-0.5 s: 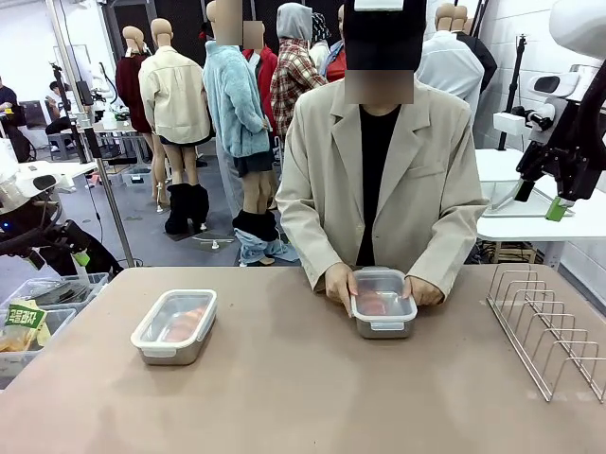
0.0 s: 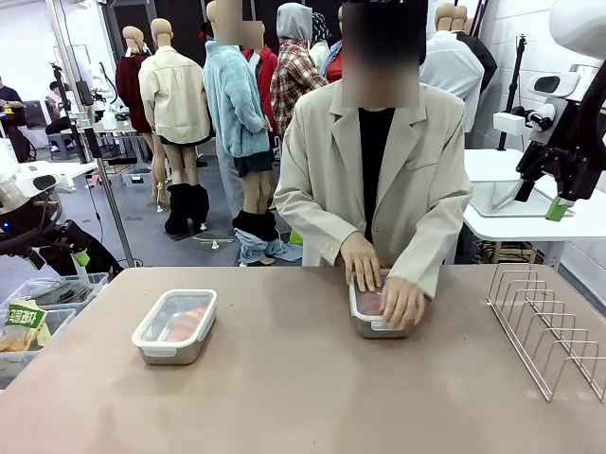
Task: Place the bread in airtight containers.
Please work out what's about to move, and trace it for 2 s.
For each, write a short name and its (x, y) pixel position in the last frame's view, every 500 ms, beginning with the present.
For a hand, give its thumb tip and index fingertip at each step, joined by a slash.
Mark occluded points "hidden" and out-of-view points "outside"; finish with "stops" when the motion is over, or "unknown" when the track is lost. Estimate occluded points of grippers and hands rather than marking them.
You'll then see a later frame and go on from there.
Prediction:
hand on the left: (377, 269)/(380, 286) (383, 270)/(380, 286) (382, 269)/(382, 284) (283, 265)/(275, 271) outside
hand on the right: (382, 308)/(385, 322) (366, 315)/(376, 334) (371, 309)/(377, 323) (419, 261)/(428, 266) outside

